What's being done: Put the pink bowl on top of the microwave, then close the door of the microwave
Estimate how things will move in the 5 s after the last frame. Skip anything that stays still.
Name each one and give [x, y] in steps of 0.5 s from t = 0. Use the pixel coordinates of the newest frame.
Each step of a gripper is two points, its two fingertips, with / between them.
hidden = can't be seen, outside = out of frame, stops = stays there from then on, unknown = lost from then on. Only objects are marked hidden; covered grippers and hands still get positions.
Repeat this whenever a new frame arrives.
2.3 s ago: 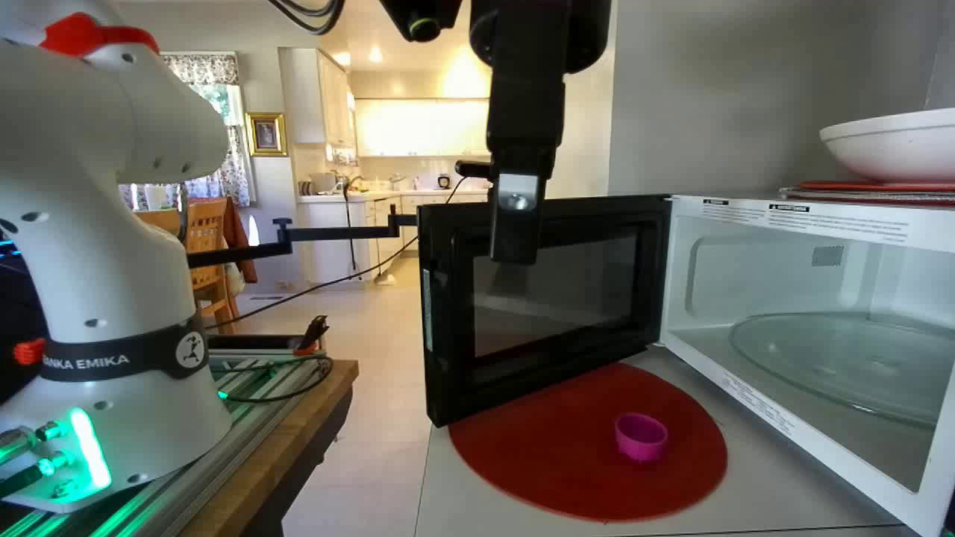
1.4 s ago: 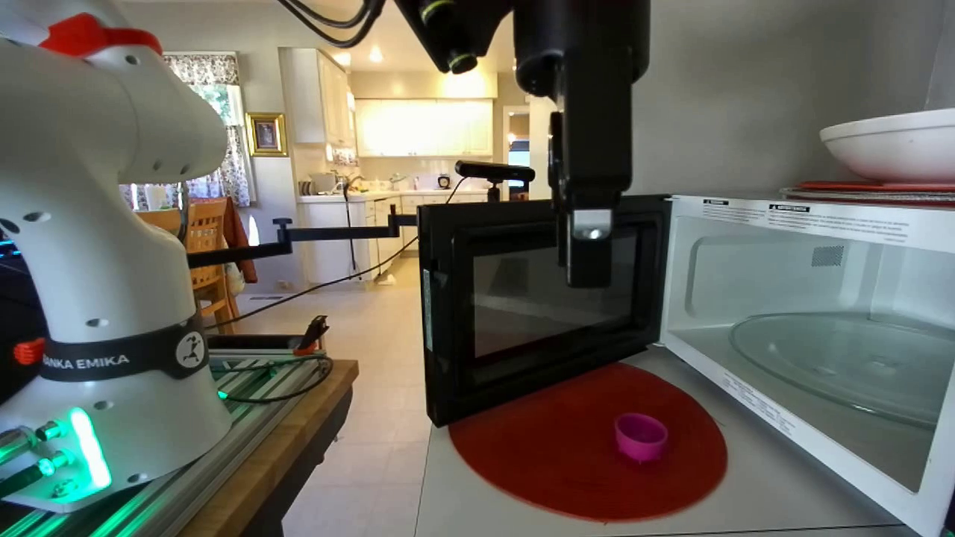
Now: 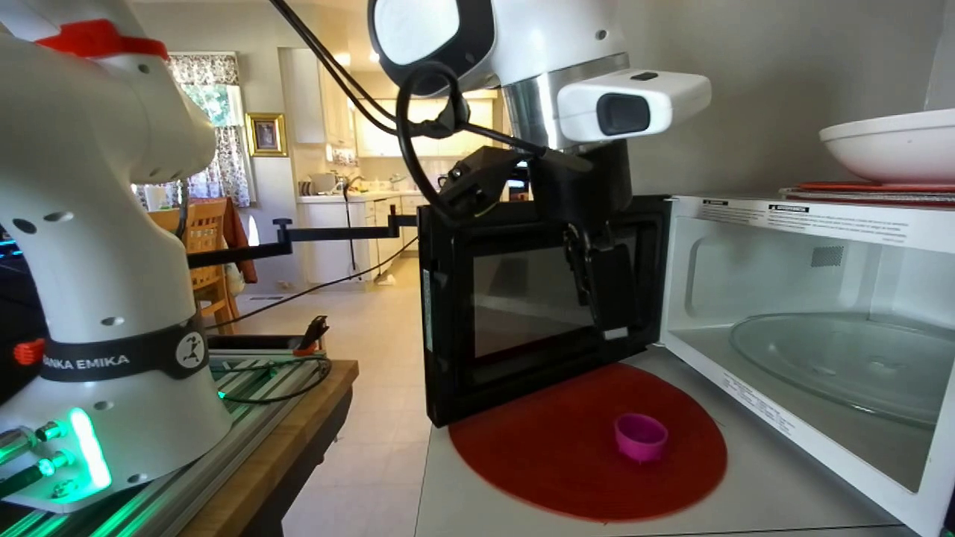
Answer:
pink bowl: [640, 437] [640, 437] [640, 437] [640, 437] [642, 438] [643, 439] [647, 441] [676, 445] [692, 369] [735, 243] [810, 199]
gripper: [616, 356]/[590, 307] [627, 357]/[594, 308] [633, 403]/[592, 353] [660, 417]/[614, 372] [672, 441]/[624, 394] [670, 456]/[624, 407] [662, 460]/[633, 427] [699, 463]/[665, 427] [714, 407]/[676, 372] [767, 256]/[711, 238] [854, 197]/[780, 188]

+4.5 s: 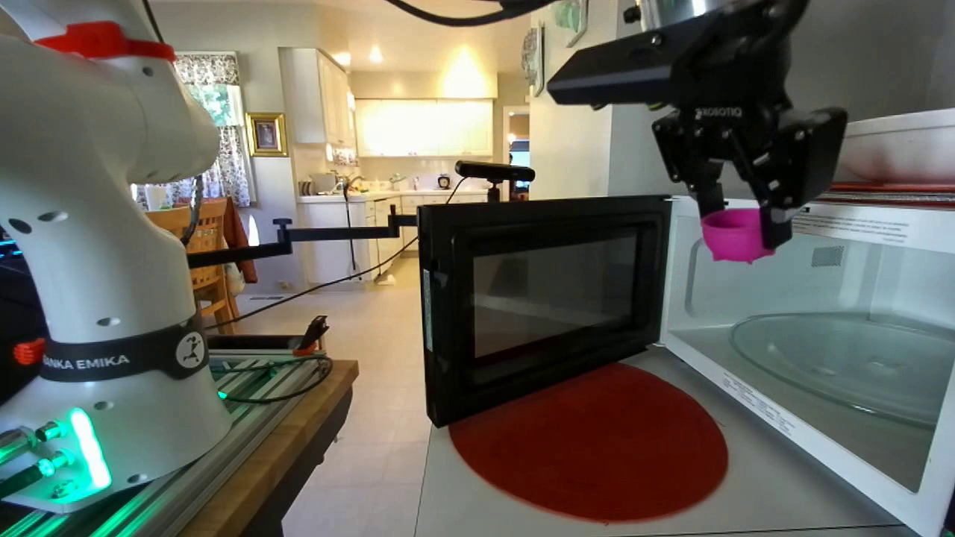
pink bowl: [739, 234] [816, 196] [910, 180] hidden hidden hidden hidden hidden hidden hidden hidden
gripper: [773, 247]/[715, 230] [861, 198]/[785, 189] outside/[885, 177] outside outside outside outside/[941, 65] [860, 30]/[748, 39] [707, 113]/[638, 104] [641, 139]/[584, 130] [604, 170]/[553, 157]

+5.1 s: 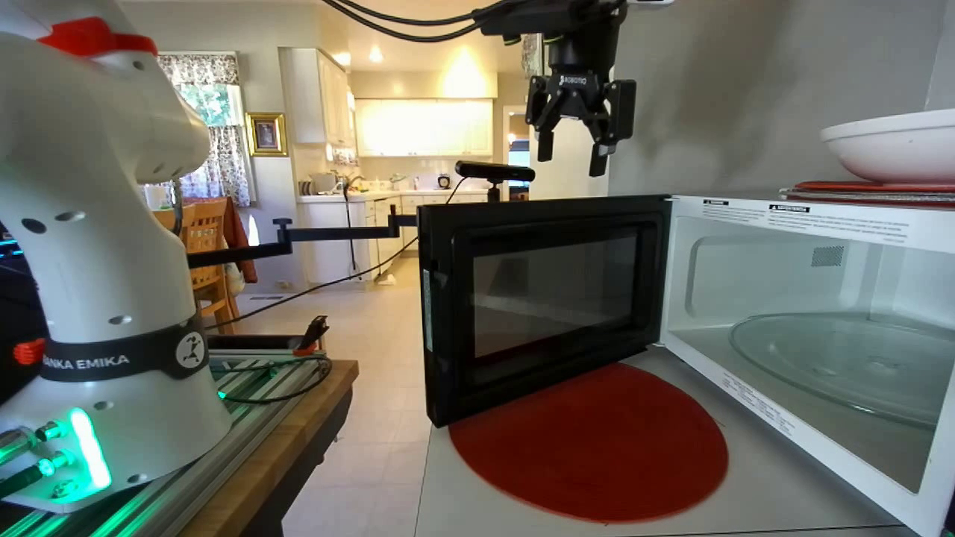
microwave door: [546, 303] [546, 303] [546, 303] [547, 303] [548, 304] [555, 308] [616, 329] [731, 348] [773, 351] [734, 356] [708, 356]
gripper: [597, 175]/[547, 162] [576, 186]/[529, 173] [569, 199]/[523, 186] [570, 211]/[523, 200] [580, 214]/[530, 208] [593, 213]/[539, 211] [644, 215]/[579, 218] [830, 156]/[719, 188] [862, 77]/[744, 130] [833, 60]/[728, 108] [740, 57]/[665, 95]

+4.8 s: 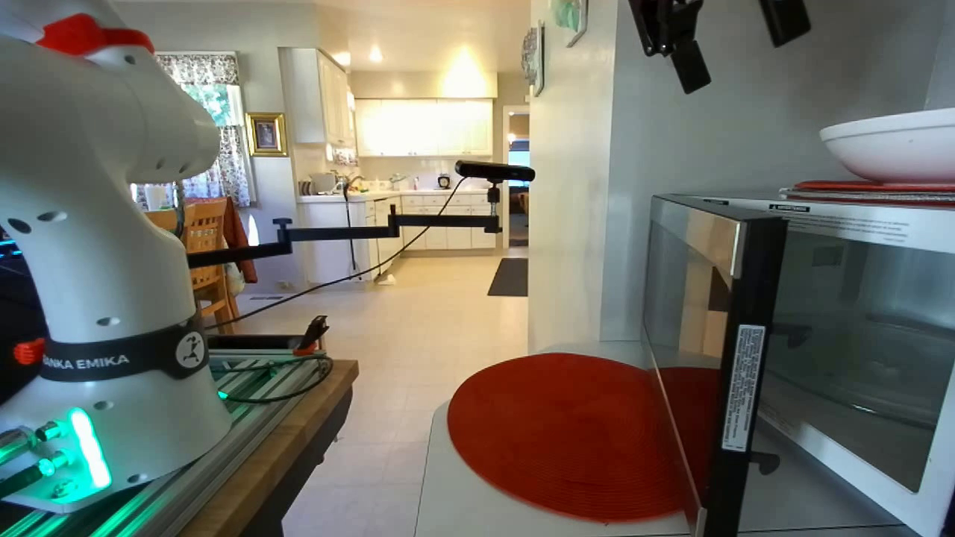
microwave door: [712, 357] [703, 355] [701, 355] [701, 355] [701, 355] [728, 354] [759, 352] [786, 351] [768, 354] stops
gripper: [796, 38]/[704, 88] [665, 107]/[613, 122] [602, 182]/[565, 178] [626, 246]/[585, 231] [673, 288]/[624, 268] [719, 282]/[660, 264] [867, 237]/[776, 227] [755, 90]/[690, 99] [627, 161]/[587, 148] [633, 246]/[590, 223] [709, 329]/[649, 295]

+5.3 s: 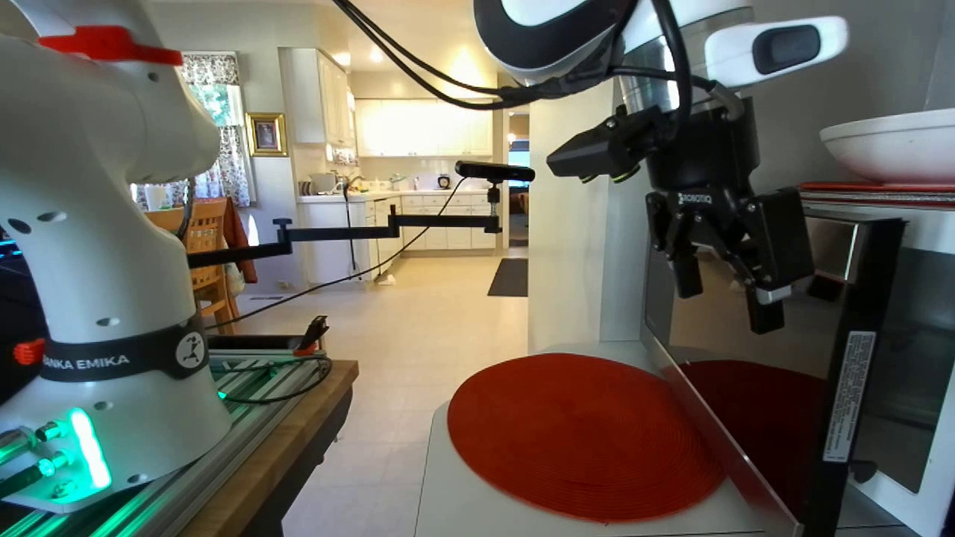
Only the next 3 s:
microwave door: [766, 354] [766, 354] [780, 351] [795, 348] stops
gripper: [767, 328]/[693, 298] [798, 333]/[727, 307] [780, 317]/[757, 308] [788, 246]/[787, 246] [777, 236]/[776, 236] [796, 245]/[796, 245] [853, 289]/[852, 289]

